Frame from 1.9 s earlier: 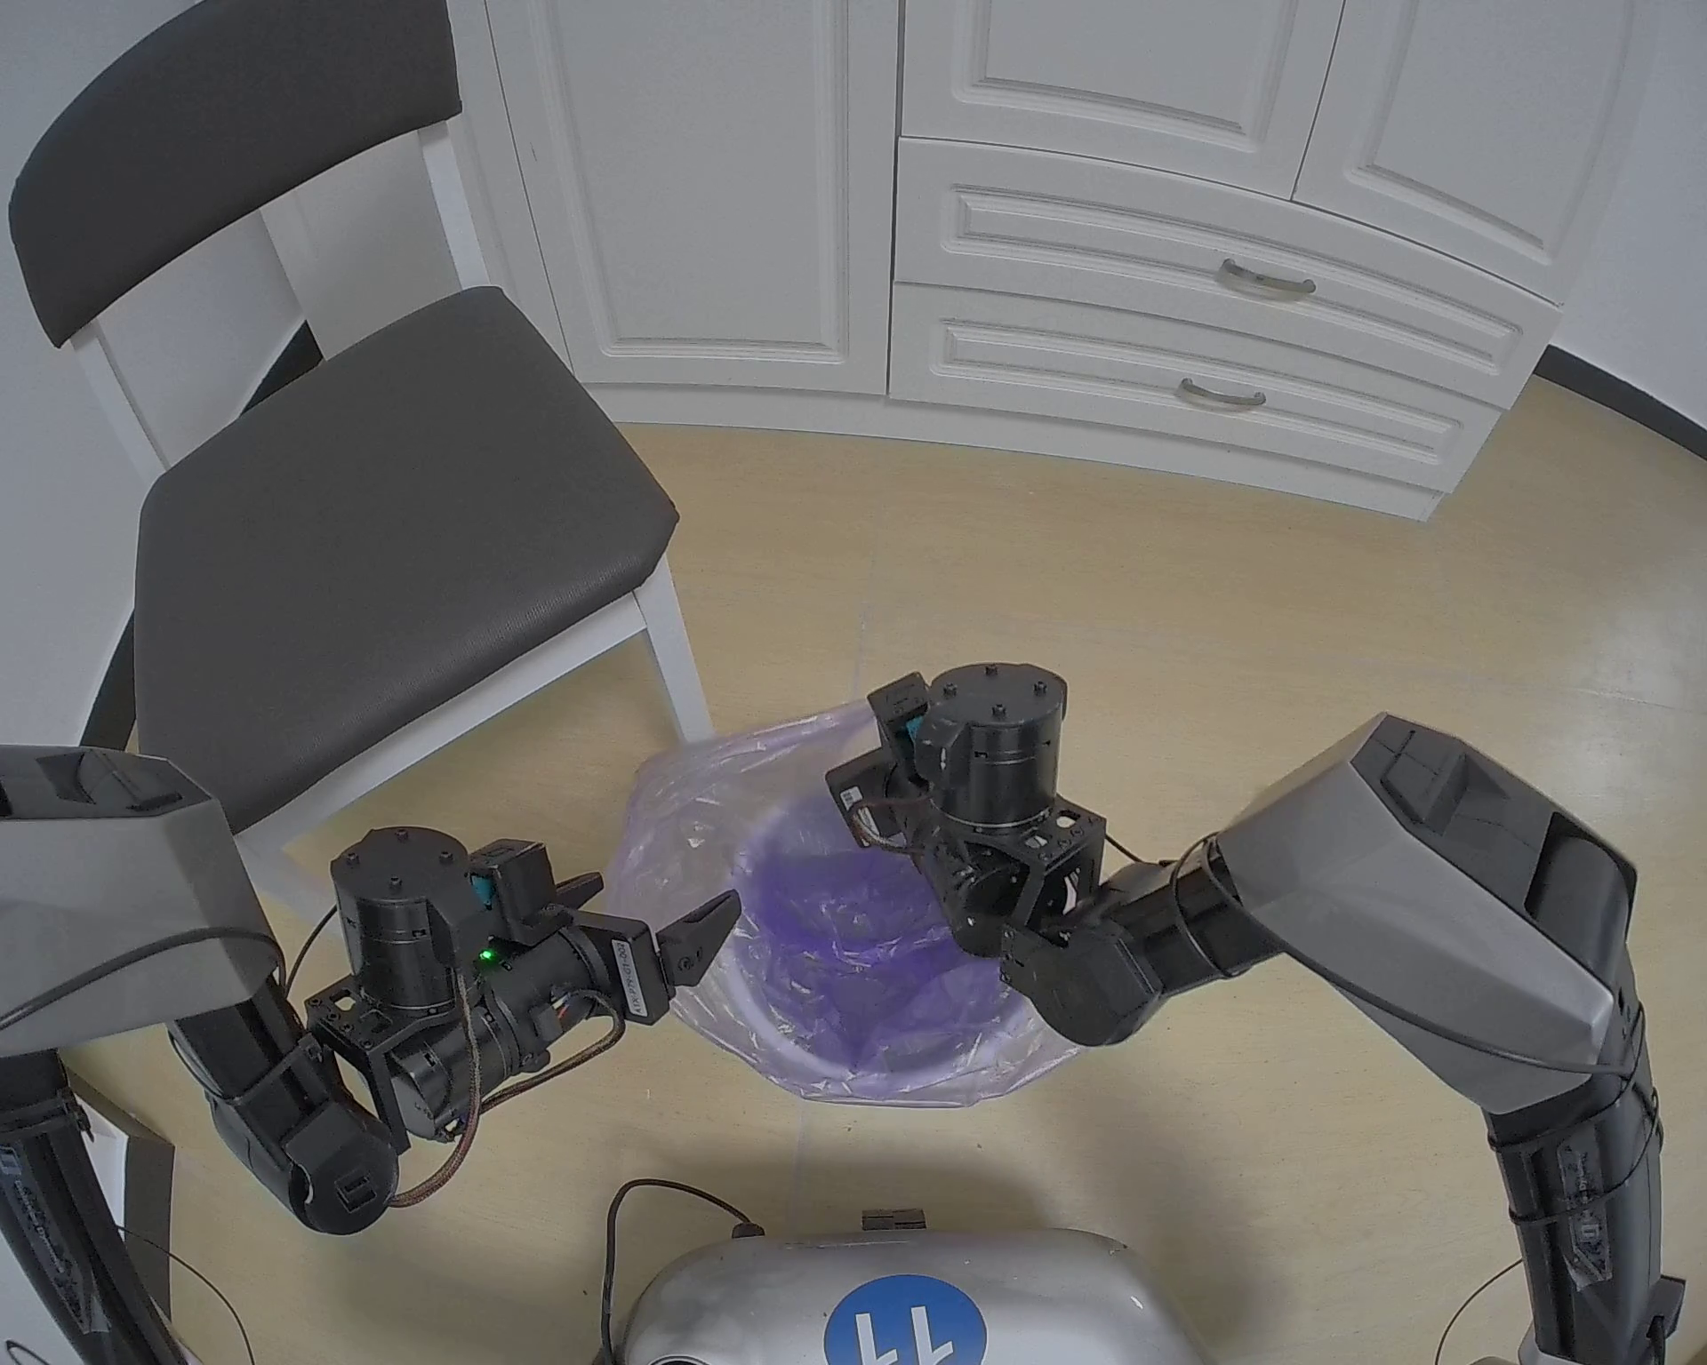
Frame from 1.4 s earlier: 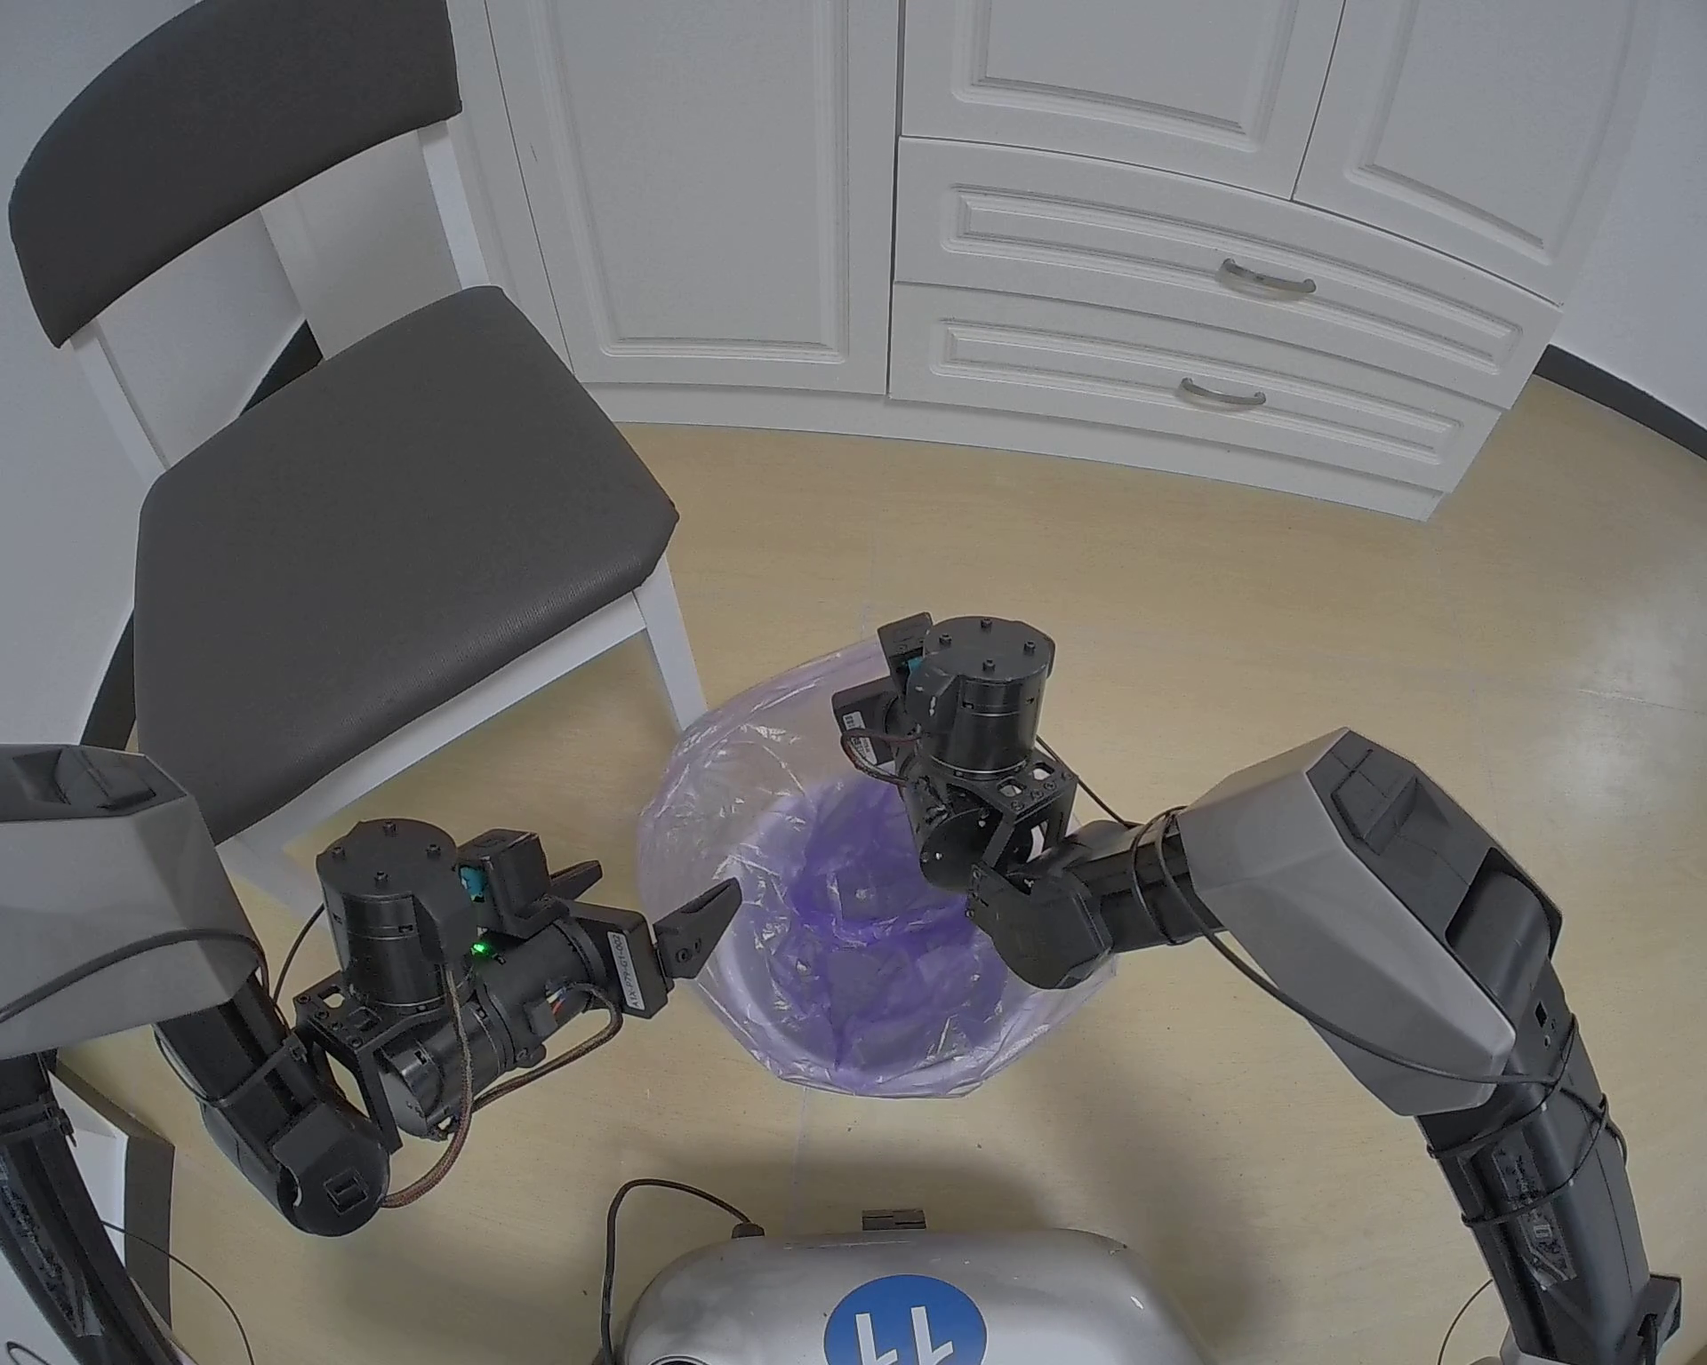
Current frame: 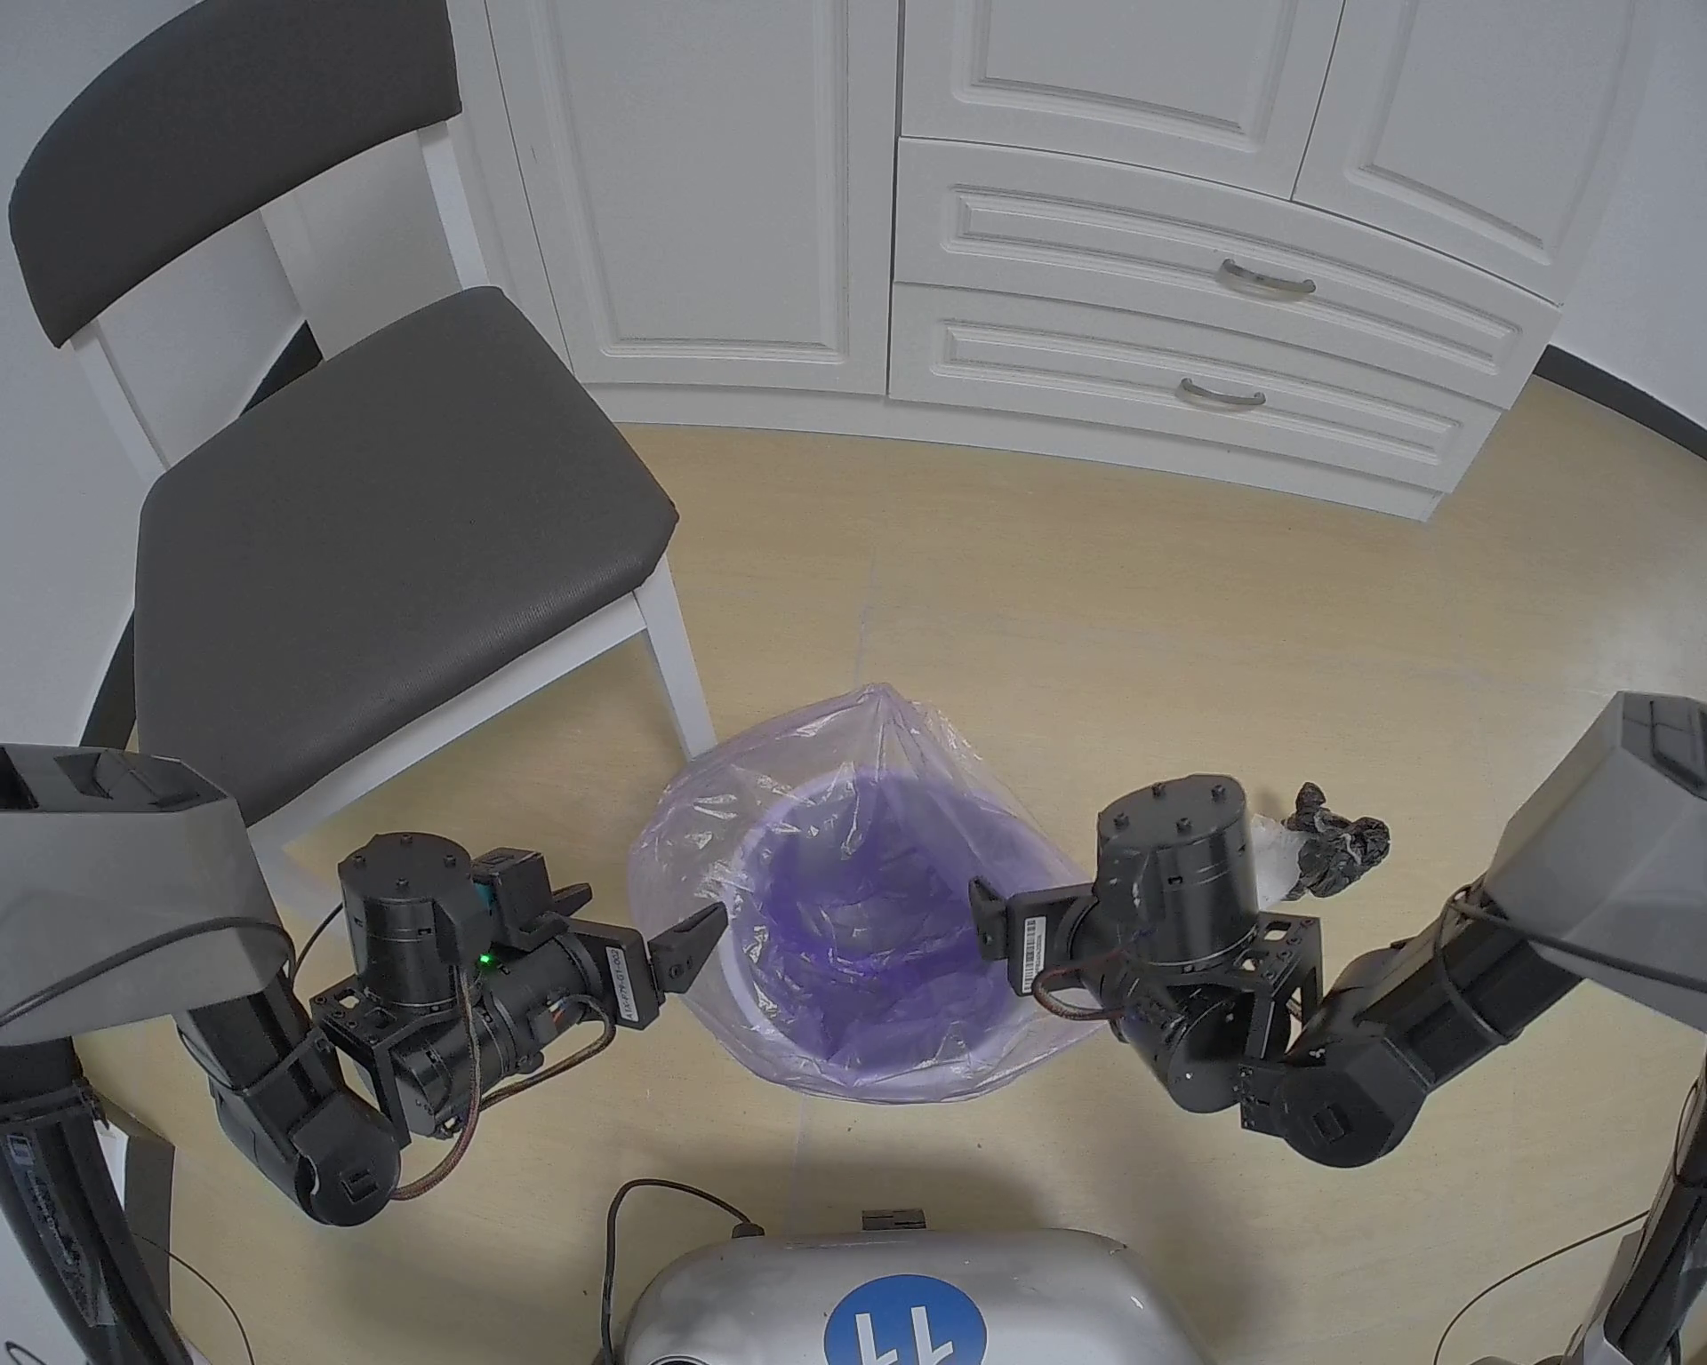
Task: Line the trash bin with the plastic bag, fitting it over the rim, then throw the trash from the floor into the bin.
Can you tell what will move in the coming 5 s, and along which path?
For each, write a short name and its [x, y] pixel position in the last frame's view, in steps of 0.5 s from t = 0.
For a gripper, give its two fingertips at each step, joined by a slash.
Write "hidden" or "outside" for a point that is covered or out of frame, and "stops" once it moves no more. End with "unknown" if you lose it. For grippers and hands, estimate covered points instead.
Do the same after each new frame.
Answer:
purple plastic bag: [864, 904] [878, 900] [888, 892] [892, 898] [893, 900] [892, 899] [891, 901] [891, 922] [893, 941] stops
robot's left gripper: [584, 894]/[713, 911] [564, 889]/[690, 905] [565, 887]/[690, 902] [561, 875]/[686, 883] [558, 857]/[678, 850] [555, 838]/[673, 821] [563, 839]/[676, 815] [563, 873]/[676, 852] [551, 902]/[667, 891] [544, 922]/[664, 939] [568, 996]/[682, 1023]
robot's right gripper: [985, 882]/[1134, 860] [1009, 852]/[1142, 850] [1087, 751]/[1205, 778] [1081, 800]/[1204, 811] [1073, 813]/[1195, 826] [1065, 793]/[1175, 823] [1070, 755]/[1167, 805] [1064, 785]/[1161, 831] [1069, 796]/[1168, 839] [1093, 867]/[1208, 867] [1067, 935]/[1178, 930]

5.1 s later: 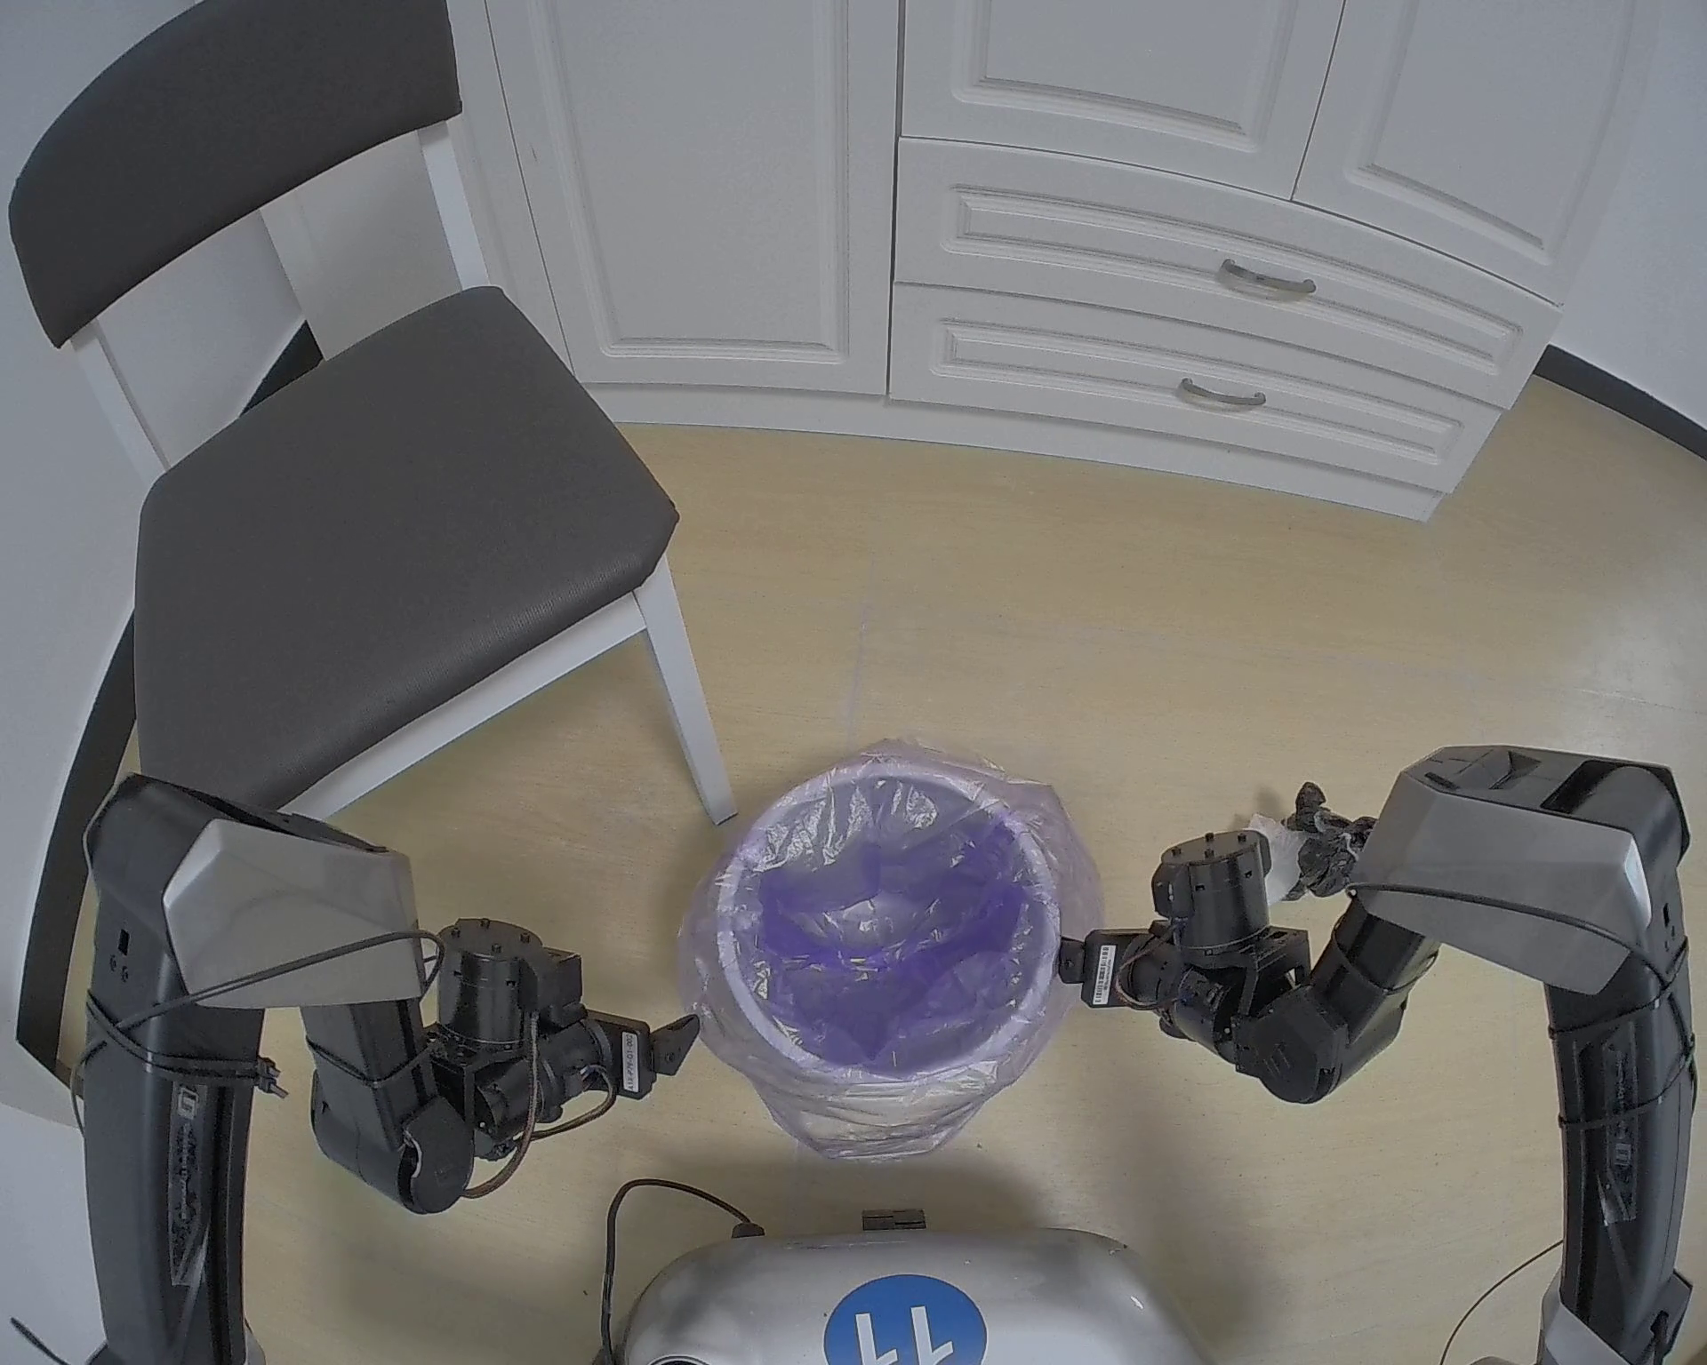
robot's left gripper: [574, 999]/[688, 1023] [580, 1025]/[691, 1040] [565, 1005]/[677, 1018] [555, 989]/[661, 1025] [611, 935]/[710, 968] [622, 908]/[716, 941] [610, 921]/[708, 955] [606, 918]/[705, 951] [597, 906]/[697, 940] [602, 865]/[707, 889] [637, 902]/[740, 926]
robot's right gripper: [1060, 940]/[1170, 937] [1058, 962]/[1162, 961] [1080, 952]/[1185, 953] [1092, 935]/[1203, 929] [1098, 898]/[1208, 893] [1065, 910]/[1171, 908] [1034, 936]/[1135, 946] [1036, 969]/[1138, 990] [1046, 954]/[1151, 971] [1039, 884]/[1144, 910] [1031, 944]/[1134, 963]

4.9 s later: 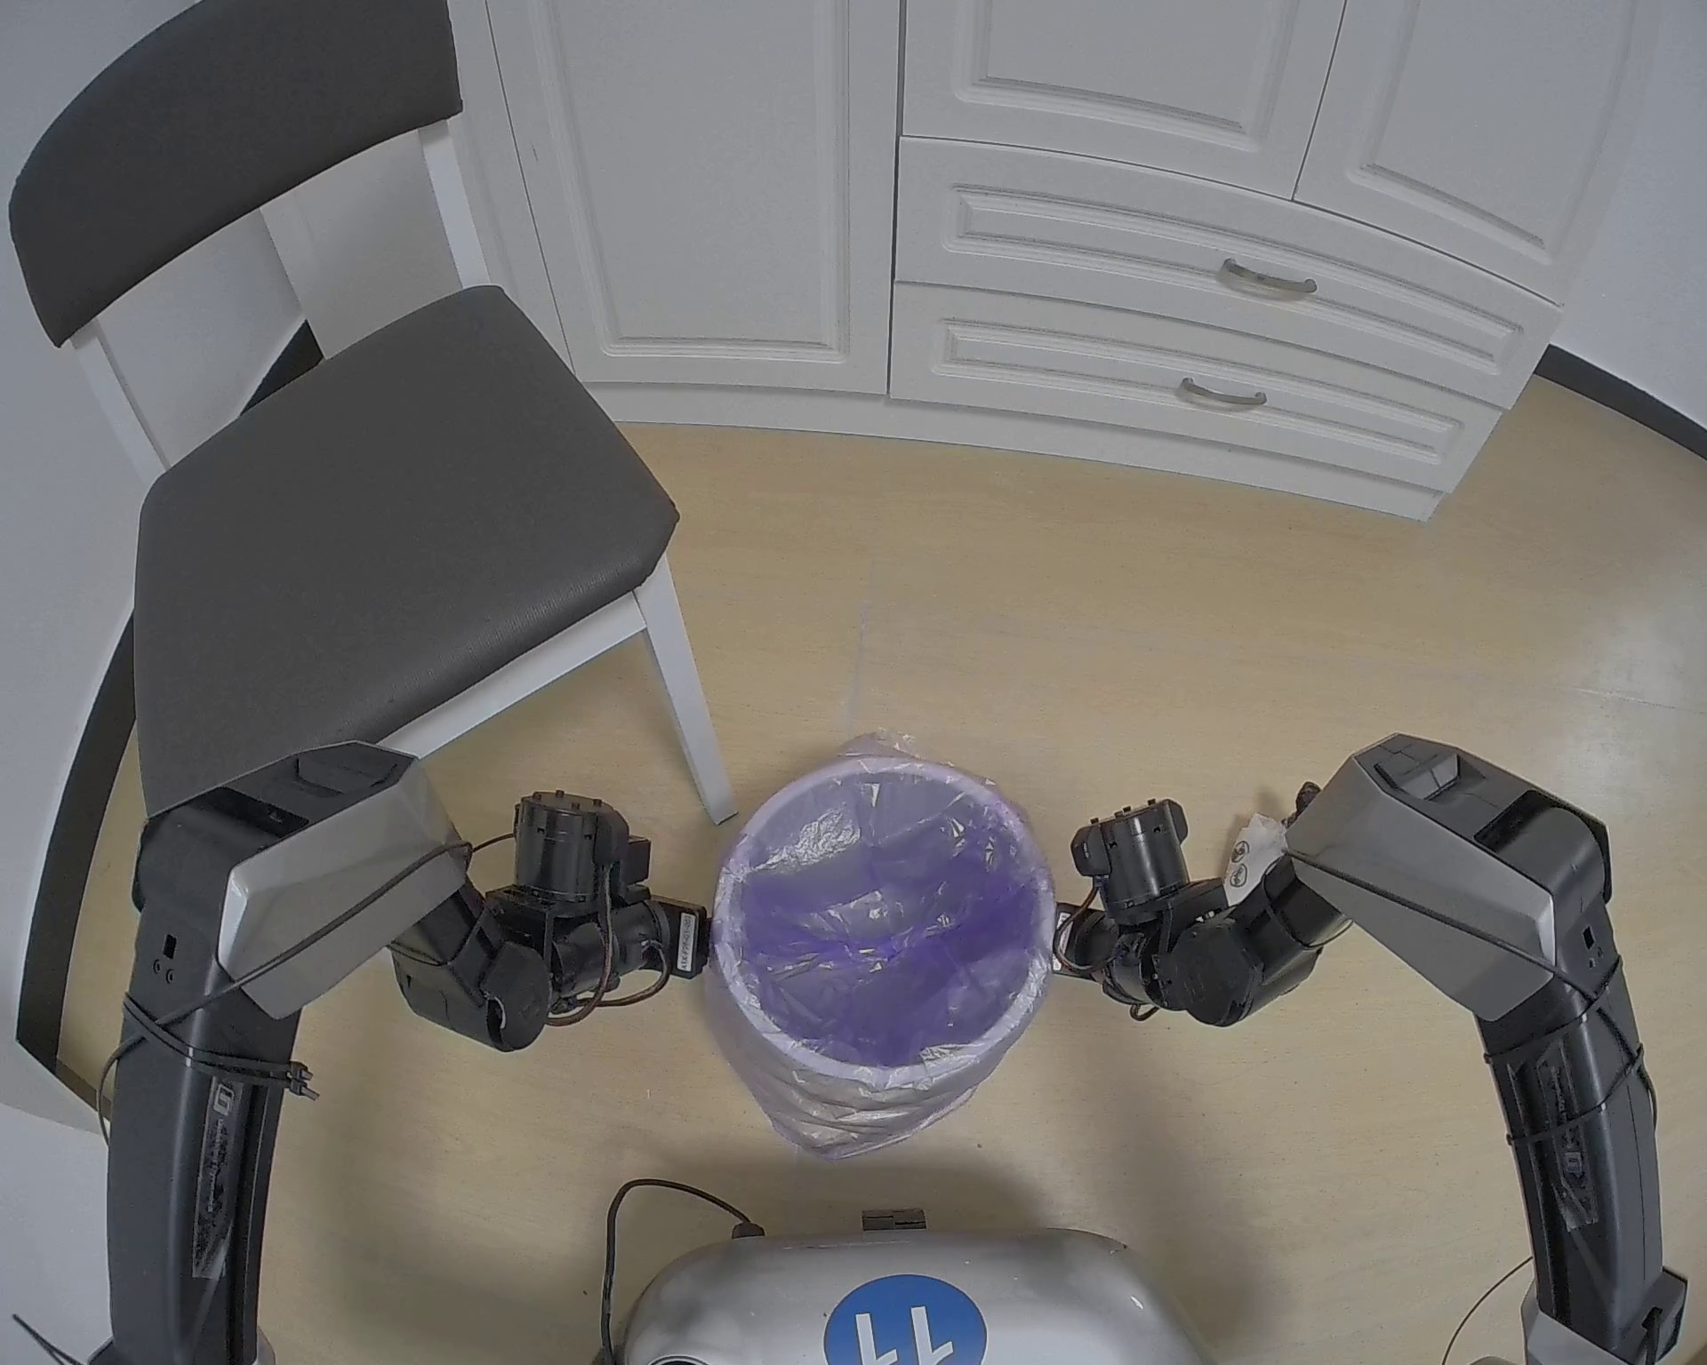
robot's left gripper: [637, 897]/[741, 921] [622, 913]/[726, 935] [606, 895]/[712, 917] [605, 891]/[712, 913] [604, 891]/[711, 913] [587, 887]/[693, 915] [575, 883]/[680, 917] [576, 870]/[682, 903] [579, 868]/[684, 900] [579, 871]/[684, 904] [560, 888]/[667, 927]
robot's right gripper: [1029, 931]/[1133, 951] [1037, 960]/[1141, 977] [1065, 887]/[1175, 903] [1044, 892]/[1152, 908] [1037, 937]/[1140, 950] [1063, 953]/[1170, 953] [1052, 1040]/[1158, 1000] [1017, 1019]/[1122, 1011] [1030, 932]/[1130, 961] [1041, 933]/[1138, 965] [1073, 968]/[1184, 963]

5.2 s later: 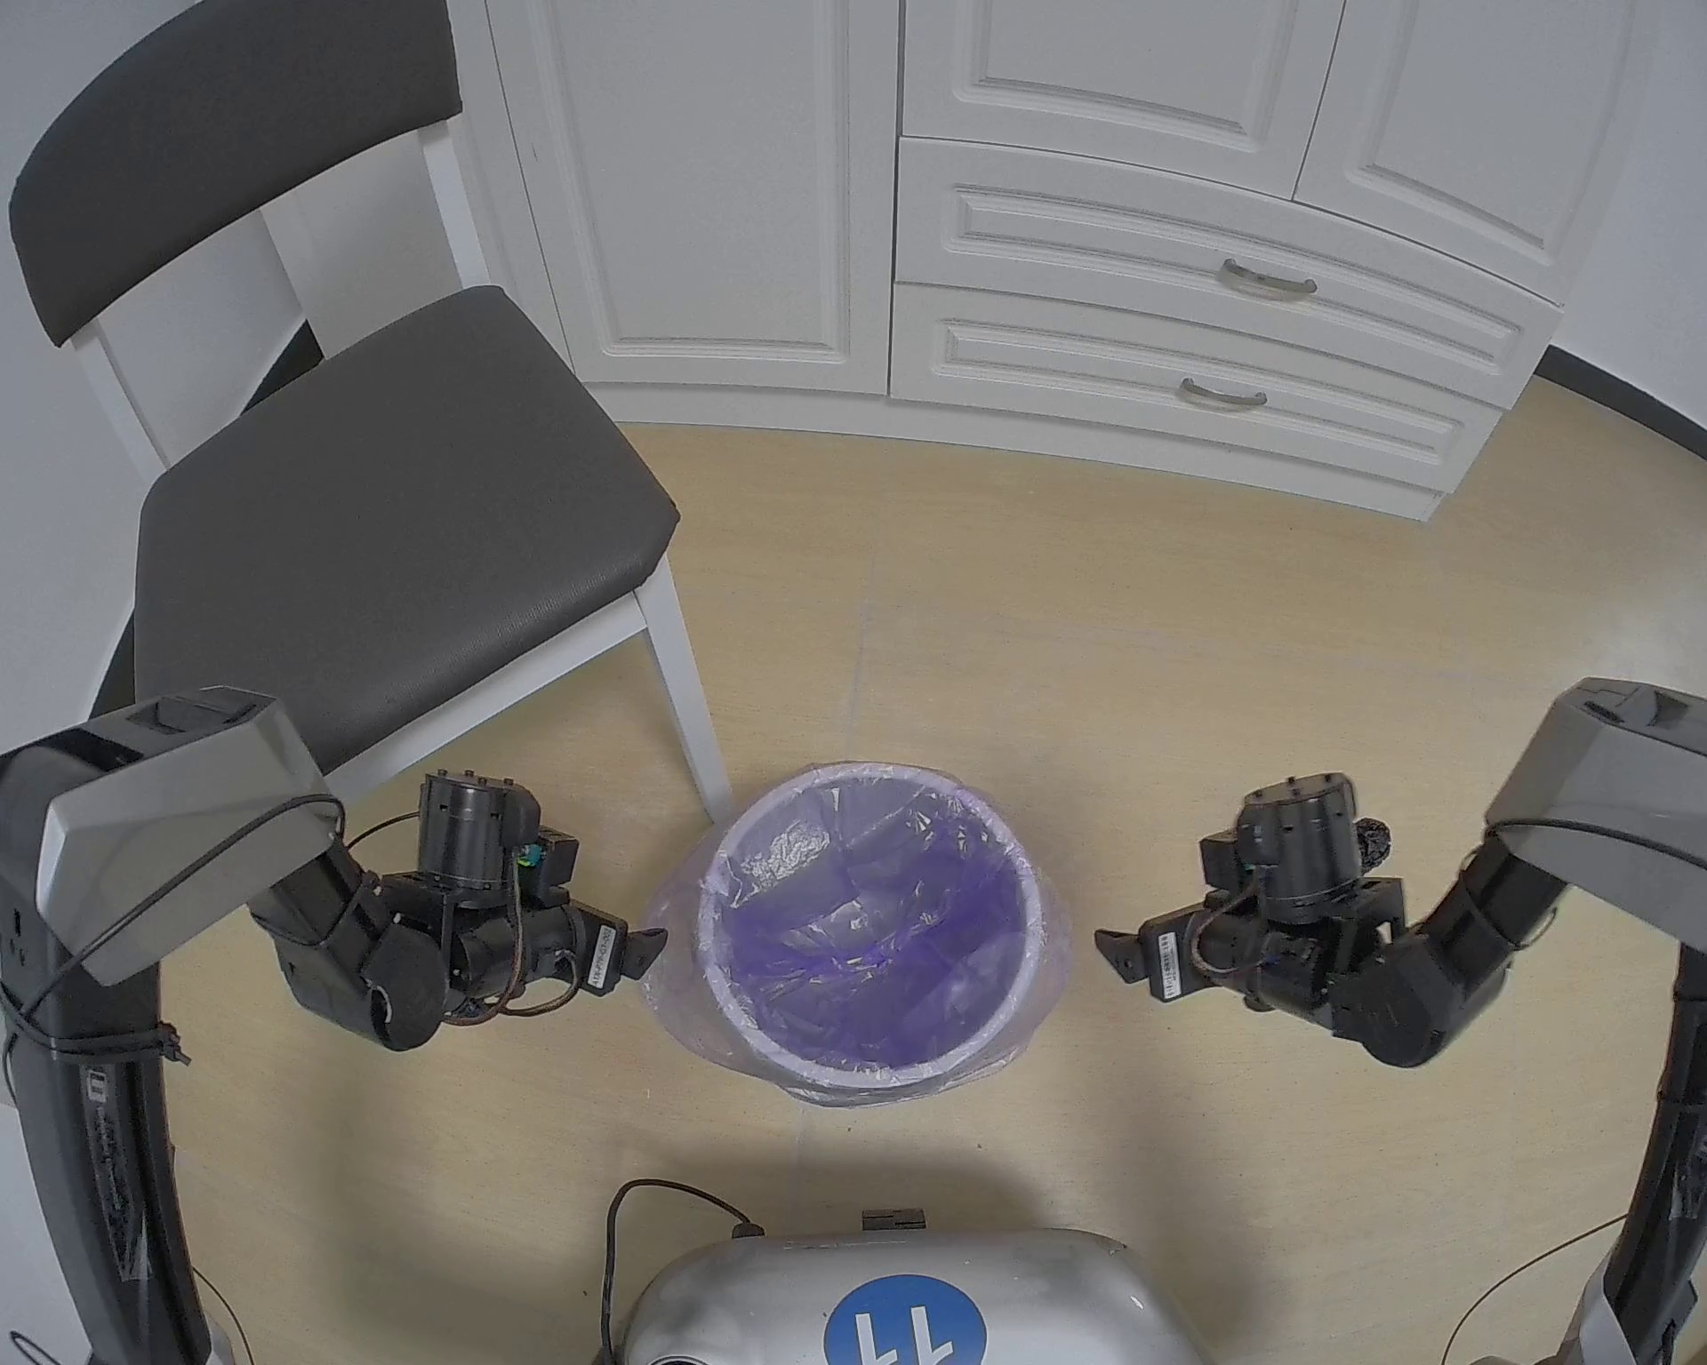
robot's left gripper: [546, 891]/[656, 936] [472, 947]/[595, 1012] [412, 978]/[543, 1047] [372, 950]/[509, 1036] [357, 911]/[500, 1003] [347, 880]/[495, 968] stops
robot's right gripper: [1107, 934]/[1220, 896] [1265, 865]/[1381, 771] [1345, 775]/[1469, 721] [1344, 796]/[1464, 754] [1323, 771]/[1436, 784] [1371, 746]/[1457, 794] [1342, 811]/[1421, 853] [1341, 801]/[1412, 846] [1347, 811]/[1409, 867] [1339, 813]/[1392, 880] [1316, 818]/[1365, 890]

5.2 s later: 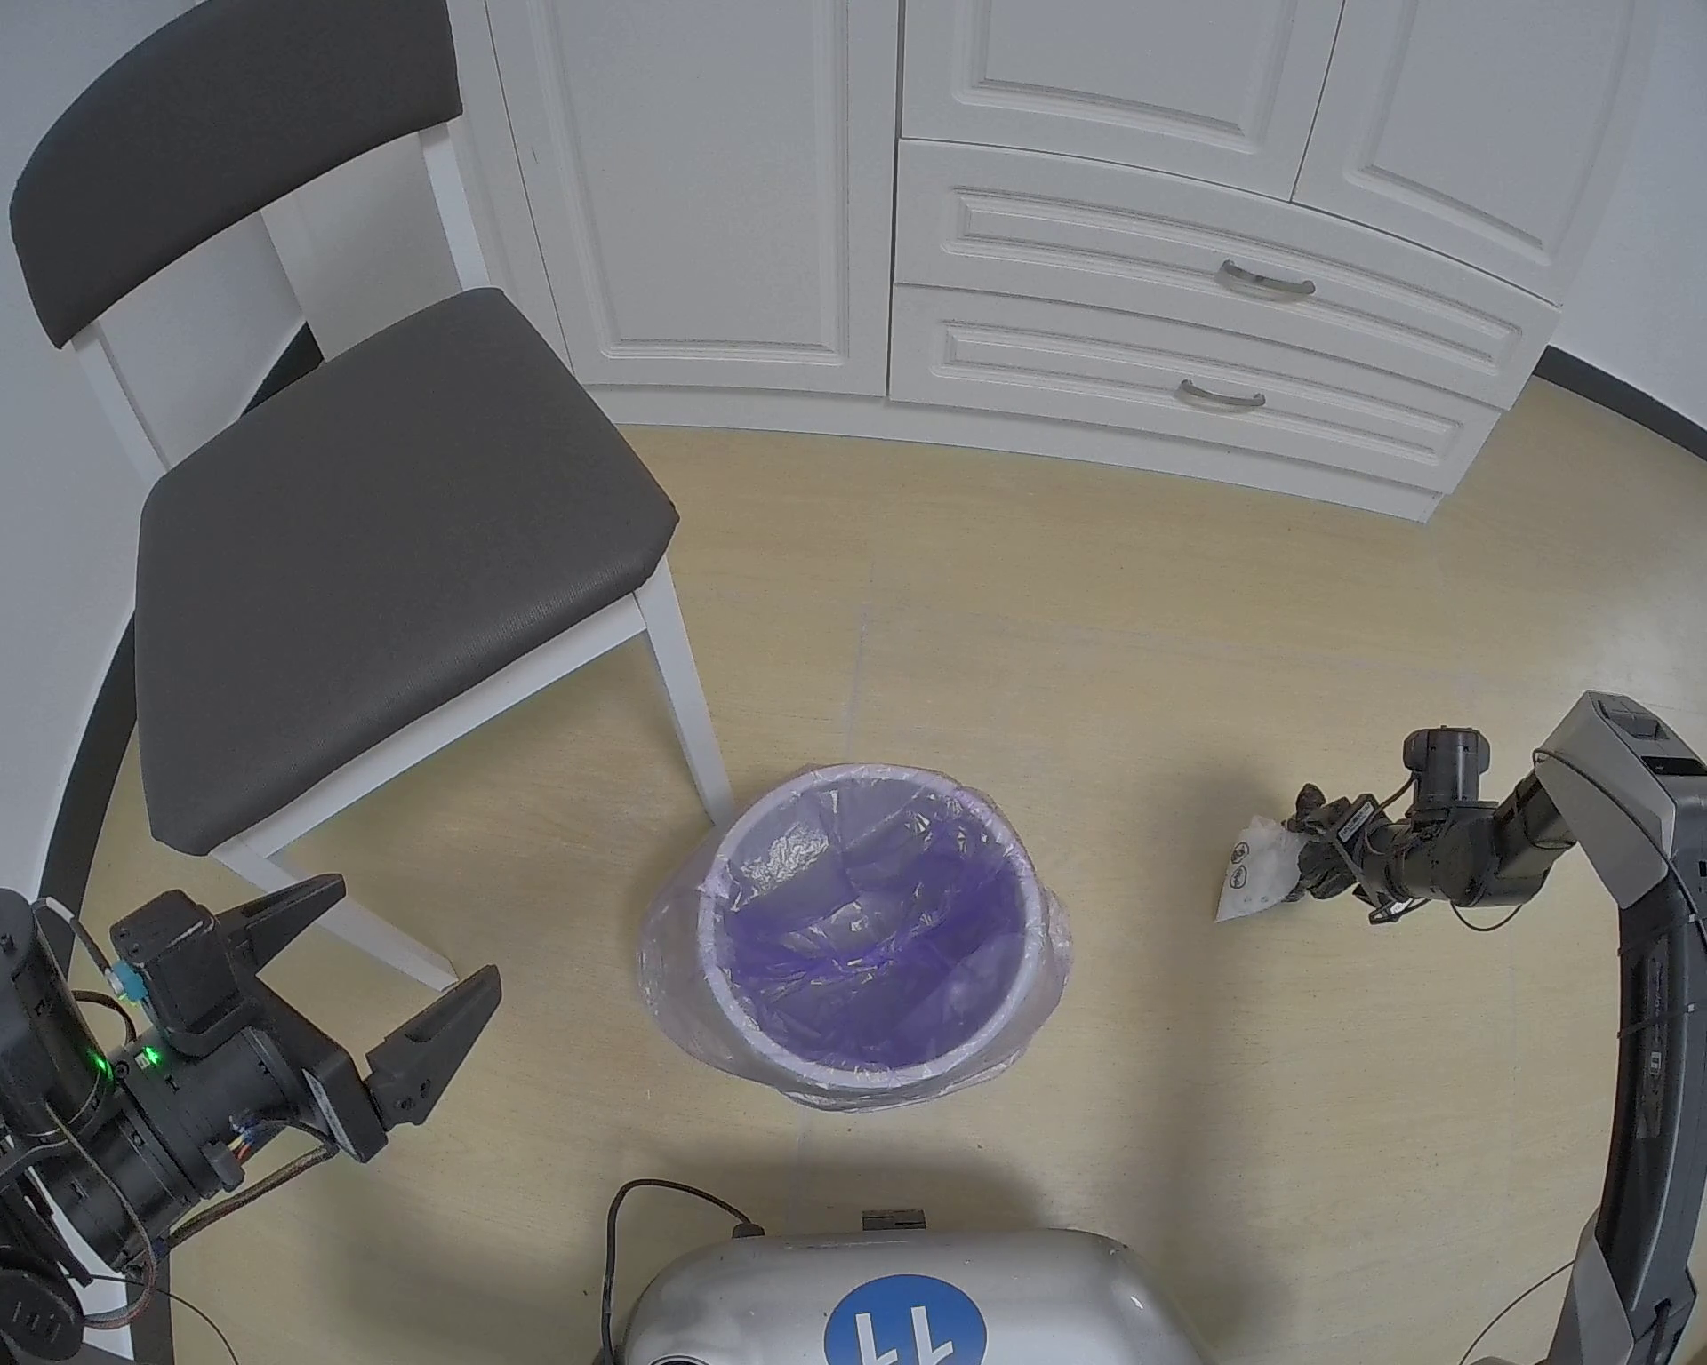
crumpled black and white trash: [1302, 856] [1271, 866] [1241, 877] [1216, 885] [1212, 885] [1208, 885] [1207, 872] [1215, 805] [1210, 768] [1210, 799] [1170, 901]
robot's left gripper: [338, 888]/[489, 976] [337, 885]/[487, 972] [334, 885]/[484, 974] [325, 878]/[475, 966] [307, 894]/[461, 978] [305, 902]/[459, 985] [303, 921]/[456, 1003] [297, 923]/[450, 1005] [287, 931]/[438, 1010] [255, 920]/[403, 993] [228, 896]/[376, 965]
robot's right gripper: [1316, 825]/[1361, 890] [1337, 871]/[1340, 875] [1277, 888]/[1280, 892] [1267, 876]/[1270, 880] [1264, 875]/[1268, 879] [1265, 874]/[1268, 879] [1262, 861]/[1265, 865] [1268, 794]/[1271, 799] [1267, 747]/[1270, 751] [1272, 786]/[1276, 788] [1238, 937]/[1245, 932]

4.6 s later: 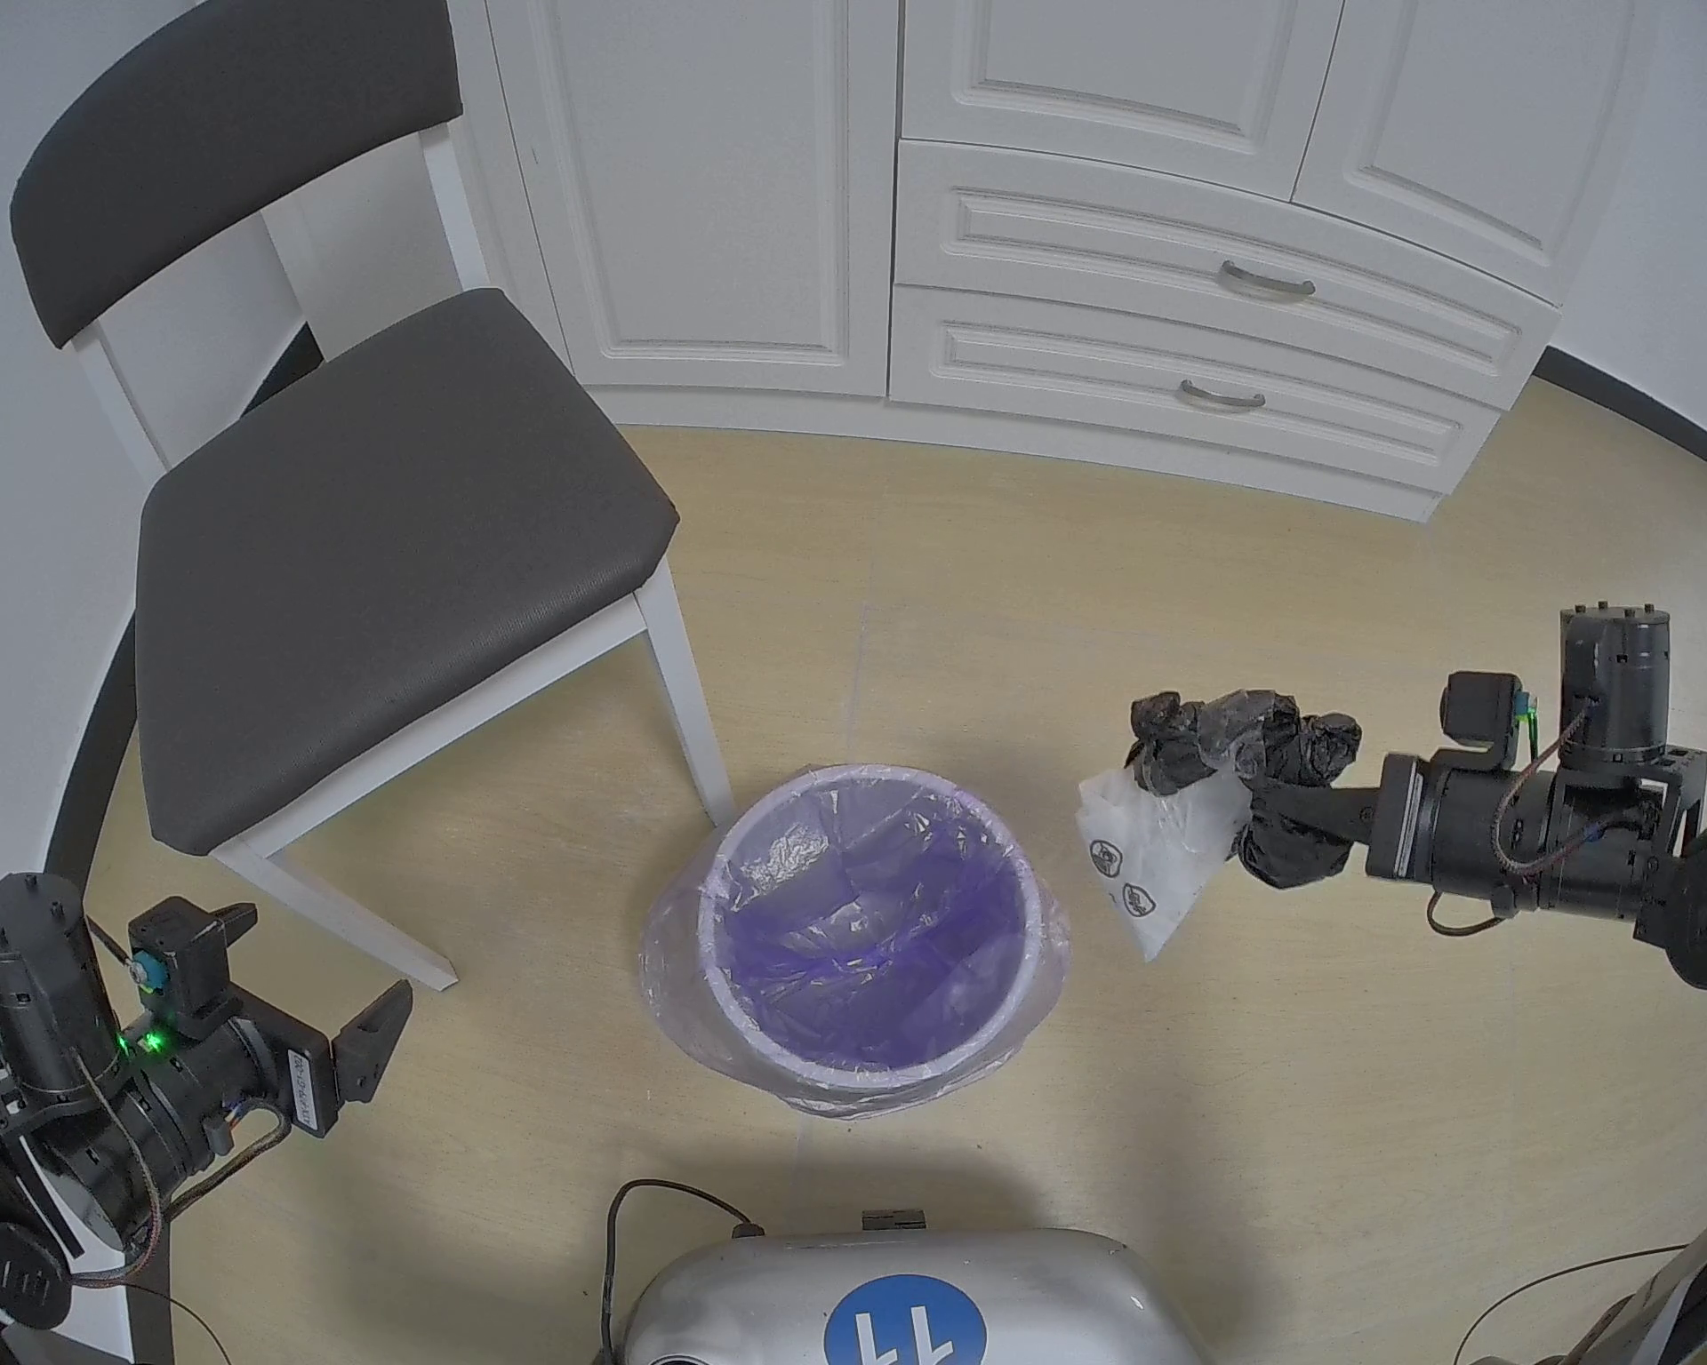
crumpled black and white trash: [1211, 808] [1159, 924] [1102, 968] [959, 953] [890, 937] [874, 926] [869, 930] [864, 933] [866, 938] [868, 930] [862, 914]
robot's left gripper: [252, 917]/[400, 989] [223, 890]/[370, 958] [202, 841]/[349, 907] [180, 790]/[327, 851] [166, 767]/[308, 825] stops
robot's right gripper: [1276, 805]/[1280, 806] [1233, 956]/[1240, 950] [1155, 984]/[1160, 974] [995, 965]/[1000, 954] [885, 919]/[890, 910] [916, 939]/[921, 932] [882, 883]/[888, 878] [885, 921]/[891, 916] [898, 959]/[903, 954] [893, 947]/[899, 941] [905, 909]/[913, 902]

